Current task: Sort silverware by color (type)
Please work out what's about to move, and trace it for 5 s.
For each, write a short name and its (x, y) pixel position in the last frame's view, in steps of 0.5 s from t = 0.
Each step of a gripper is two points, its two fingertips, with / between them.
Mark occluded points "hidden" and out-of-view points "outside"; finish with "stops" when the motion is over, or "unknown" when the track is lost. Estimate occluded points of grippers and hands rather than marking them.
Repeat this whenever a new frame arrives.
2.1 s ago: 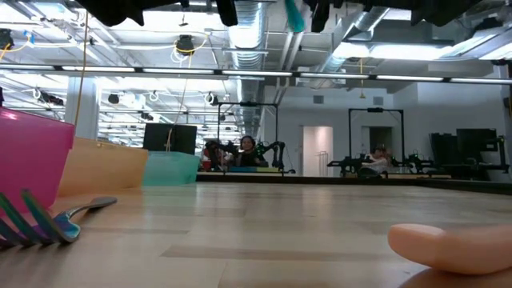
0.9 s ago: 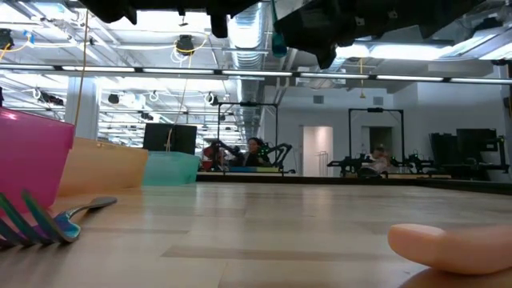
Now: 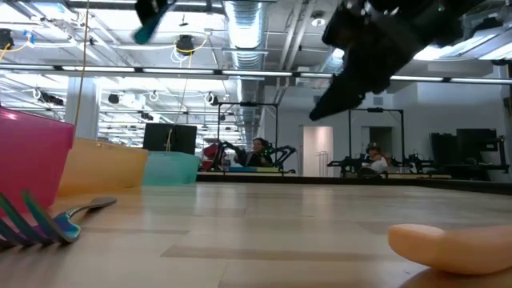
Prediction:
iridescent teal utensil: (156, 18) hidden hidden (20, 69) hidden hidden hidden hidden hidden hidden hidden
robot's left gripper: outside outside (9, 22)/(9, 22) outside outside outside outside outside outside outside outside
robot's right gripper: (317, 109)/(311, 119) (316, 129)/(315, 135) (313, 153)/(316, 154) (305, 171)/(309, 171) stops

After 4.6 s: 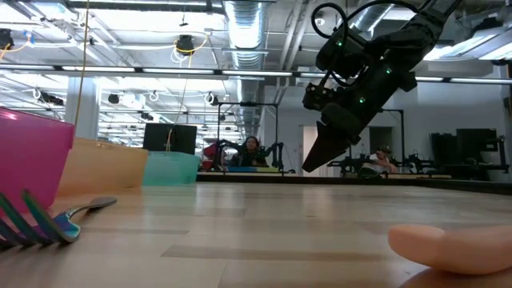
robot's left gripper: outside outside outside outside outside (19, 47)/outside outside outside outside outside outside
robot's right gripper: (303, 169)/(307, 170) (303, 169)/(307, 170) (303, 169)/(307, 170) (303, 169)/(307, 170) (303, 169)/(306, 169) (296, 136)/(287, 145) (378, 124)/(337, 135) outside/(424, 146) outside/(448, 164) outside/(453, 201) outside/(458, 226)

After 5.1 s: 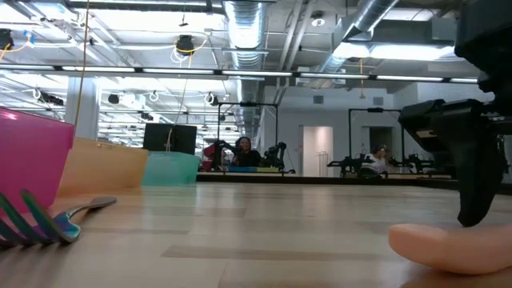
orange-handled fork: (472, 248) (378, 220) (318, 202) (287, 194) (282, 194) (282, 194) (268, 148) (251, 91) (233, 34) (239, 18) (238, 19)
robot's right gripper: outside/(451, 237) (420, 232)/(391, 219) (361, 212)/(359, 211) (322, 156)/(322, 155) (299, 146)/(290, 143) (304, 211)/(292, 201) (294, 202)/(293, 201) (262, 152)/(262, 152) (238, 58)/(240, 60) outside outside

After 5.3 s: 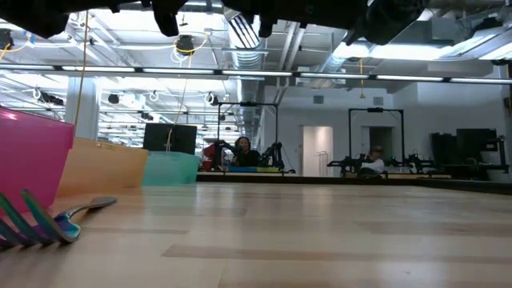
orange-handled fork: (237, 19) hidden hidden hidden (139, 56) (117, 86) (95, 115) (83, 134) (87, 142) hidden hidden
robot's left gripper: outside outside outside outside (165, 49)/(166, 48) (119, 94)/(120, 93) (81, 131)/(82, 131) (60, 159)/(61, 159) (74, 159)/(76, 159) (68, 177)/(69, 177) (71, 178)/(75, 178)
robot's right gripper: outside outside (201, 22)/(209, 36) (205, 57)/(213, 69) (234, 121)/(239, 125) (238, 124)/(241, 128) (243, 127)/(244, 131) stops

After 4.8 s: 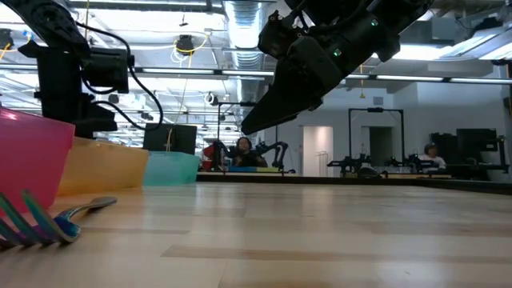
robot's left gripper: (69, 178)/(71, 178) (71, 177)/(76, 178) (79, 176)/(85, 177) (86, 165)/(97, 165) (115, 115)/(125, 110) (192, 45)/(198, 31) (222, 25)/(227, 7) (232, 27)/(236, 8) stops
robot's right gripper: (244, 129)/(245, 133) (245, 129)/(246, 133) (246, 131)/(247, 134) (246, 131)/(246, 134) (295, 127)/(290, 130) (466, 161)/(458, 153) outside outside outside outside outside

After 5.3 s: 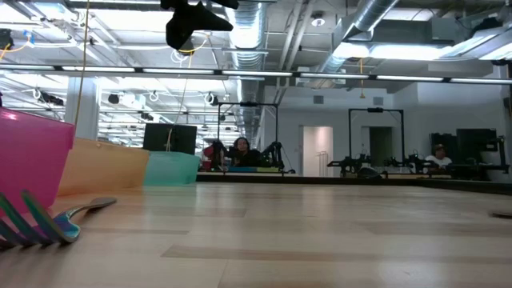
black fork: (505, 214) (386, 29) (340, 19) (311, 14) (309, 14) (310, 15) (297, 34) (241, 102) (185, 171) (174, 185) (174, 185)
robot's left gripper: (232, 27)/(237, 8) outside outside outside outside outside outside outside outside outside outside
robot's right gripper: outside (369, 29)/(369, 29) outside outside outside outside outside (299, 13)/(302, 28) (279, 91)/(288, 96) (220, 135)/(221, 127) (172, 153)/(170, 144)

